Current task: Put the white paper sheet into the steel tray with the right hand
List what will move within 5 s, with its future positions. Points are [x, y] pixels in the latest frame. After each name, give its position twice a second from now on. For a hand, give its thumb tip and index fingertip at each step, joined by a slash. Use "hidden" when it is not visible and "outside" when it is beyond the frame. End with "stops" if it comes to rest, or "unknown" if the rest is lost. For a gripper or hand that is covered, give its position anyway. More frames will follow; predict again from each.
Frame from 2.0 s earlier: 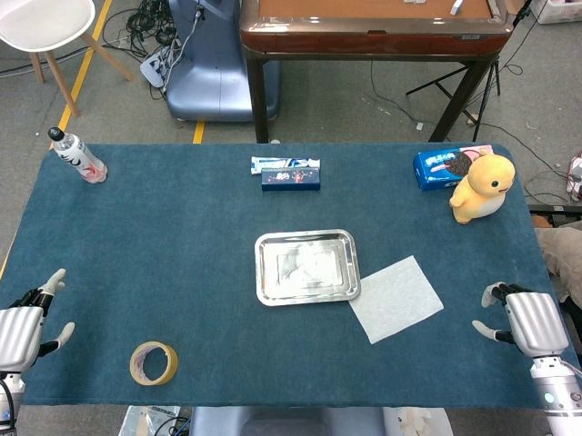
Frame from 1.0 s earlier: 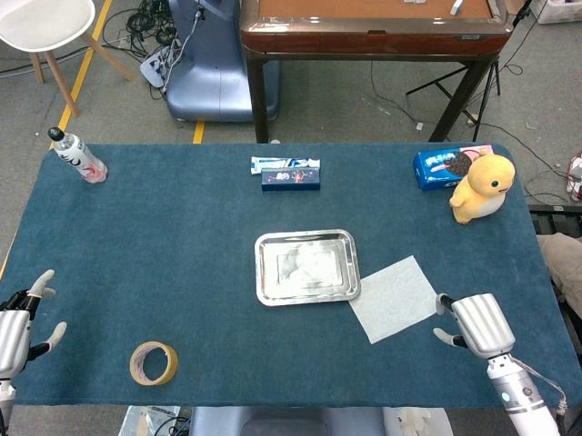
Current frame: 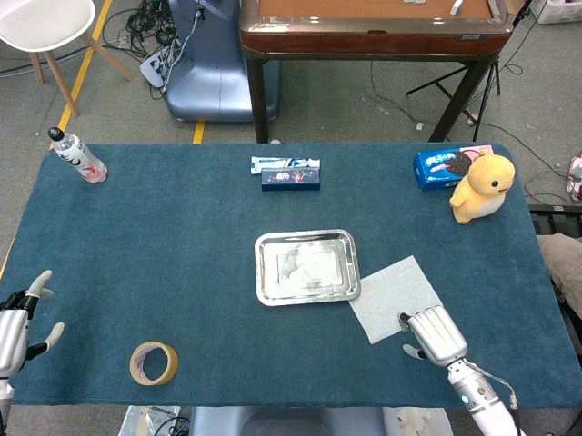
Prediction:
white paper sheet: [393, 298] [393, 298] [393, 298] [393, 298] [393, 298] [393, 298] [393, 295] [393, 294] [391, 298] [385, 310] [379, 317]
right robot hand: [405, 346]/[405, 329] [396, 345]/[395, 327] [389, 342]/[388, 325] [383, 342]/[383, 325] [379, 342]/[378, 326] [377, 341]/[377, 325] [375, 335]/[376, 323] [374, 327]/[376, 321] [373, 326]/[375, 322] [369, 333]/[371, 329] [368, 339]/[371, 334]

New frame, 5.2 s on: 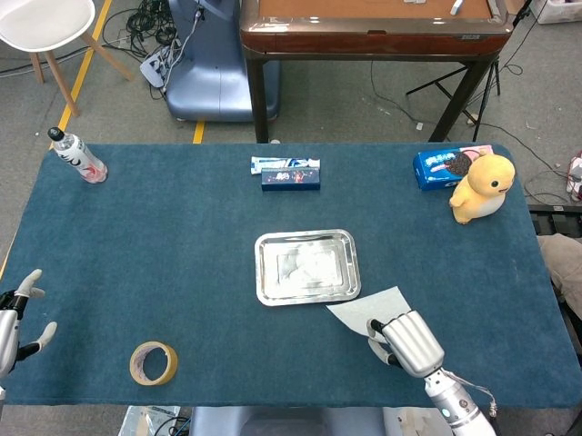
white paper sheet: [378, 319] [386, 314] [393, 304] [398, 292] [404, 274] [402, 250] [381, 234] [347, 237] [328, 247] [319, 255] [315, 259]
left robot hand: [55, 323]/[40, 271] [54, 322]/[38, 270] [53, 322]/[38, 270] [52, 322]/[37, 270] [50, 322]/[35, 270] [49, 322]/[33, 270] [44, 322]/[26, 269] [40, 322]/[25, 273] [33, 323]/[24, 286] [28, 324]/[21, 295] [25, 328]/[19, 308]
right robot hand: [369, 340]/[372, 335] [382, 331]/[385, 326] [393, 313]/[396, 308] [403, 290]/[406, 284] [412, 266]/[414, 259] [409, 240]/[411, 233] [378, 225]/[380, 218] [336, 235]/[335, 227] [310, 255]/[307, 247] [299, 270]/[294, 261] [295, 273]/[291, 264]

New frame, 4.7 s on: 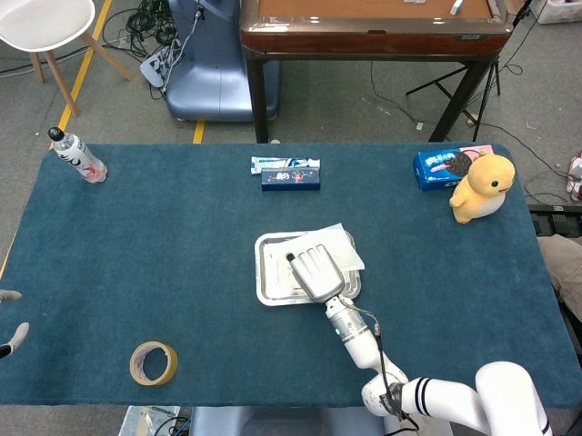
left robot hand: [26, 324]/[20, 296] [24, 330]/[18, 315] [22, 332]/[15, 322] stops
right robot hand: [296, 274]/[291, 264] [294, 272]/[291, 263] [294, 273]/[292, 265] [293, 278]/[291, 267] [294, 293]/[284, 253] [291, 294]/[278, 253] [315, 289]/[303, 263] [327, 290]/[316, 267] [332, 292]/[323, 272] [328, 294]/[319, 273] [325, 294]/[316, 272]

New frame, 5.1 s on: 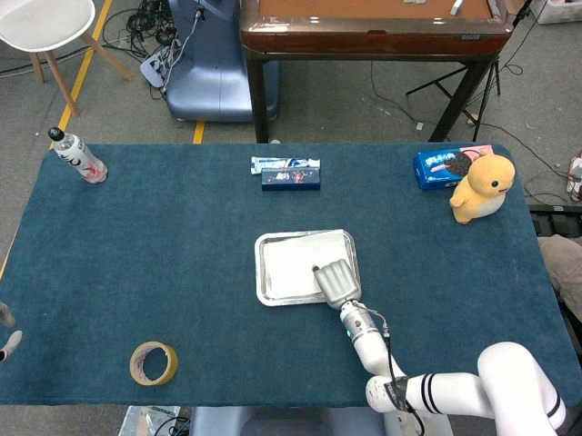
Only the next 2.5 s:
left robot hand: [20, 332]/[13, 324] [18, 332]/[11, 324] [18, 332]/[11, 324] [20, 332]/[13, 324] [27, 330]/[22, 312] [43, 325]/[38, 308]
right robot hand: [325, 293]/[316, 272] [324, 292]/[313, 270] [335, 286]/[324, 262] [356, 280]/[346, 252] [408, 292]/[401, 253] [456, 316]/[457, 276]

